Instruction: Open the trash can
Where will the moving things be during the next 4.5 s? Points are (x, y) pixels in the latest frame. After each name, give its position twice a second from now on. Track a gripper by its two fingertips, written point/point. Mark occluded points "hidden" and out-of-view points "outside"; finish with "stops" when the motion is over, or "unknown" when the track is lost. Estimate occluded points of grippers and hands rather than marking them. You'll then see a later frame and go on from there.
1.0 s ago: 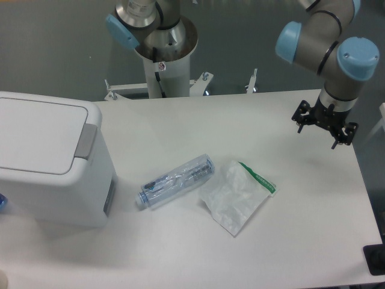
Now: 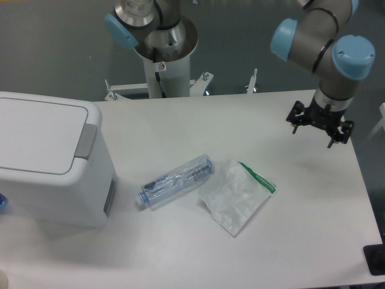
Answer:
gripper: (331, 143)/(298, 131) (300, 148)/(264, 141) (258, 151)/(218, 148) (213, 151)/(171, 146) (160, 152)/(114, 145) (136, 147)/(90, 138) (136, 151)/(91, 143) (138, 154)/(94, 147) (151, 159)/(102, 152) (249, 179)/(205, 173)

